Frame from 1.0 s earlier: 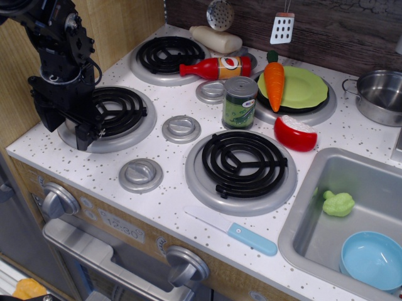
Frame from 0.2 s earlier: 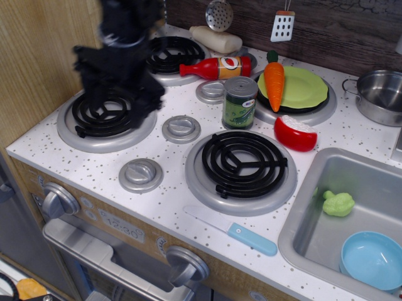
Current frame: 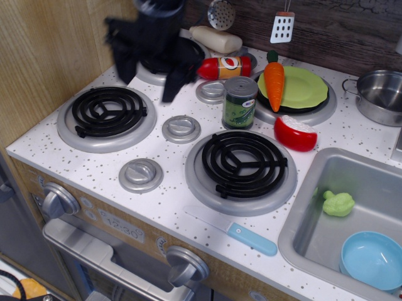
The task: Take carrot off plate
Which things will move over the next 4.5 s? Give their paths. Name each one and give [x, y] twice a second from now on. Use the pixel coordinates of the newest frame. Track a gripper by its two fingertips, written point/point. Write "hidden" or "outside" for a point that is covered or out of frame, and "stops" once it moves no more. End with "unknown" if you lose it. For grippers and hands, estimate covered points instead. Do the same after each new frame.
orange toy carrot: [274, 81] [274, 81] [274, 81] [274, 81] [274, 81] [281, 81] [269, 71] [240, 48] [193, 52] [187, 78]
light green plate: [293, 87] [293, 87] [293, 87] [293, 87] [293, 87] [301, 85] stops
green can of peas: [239, 103] [239, 103] [239, 103] [239, 103] [239, 103] [239, 103] [235, 103] [231, 103] stops
black robot gripper: [126, 82]/[167, 102] [197, 53]/[240, 68] [237, 59]/[276, 71] [251, 66]/[288, 78] [258, 72]/[293, 84] [264, 84]/[294, 94] [257, 73]/[280, 83] [227, 49]/[250, 61] [180, 50]/[203, 64] [174, 80]/[198, 92]

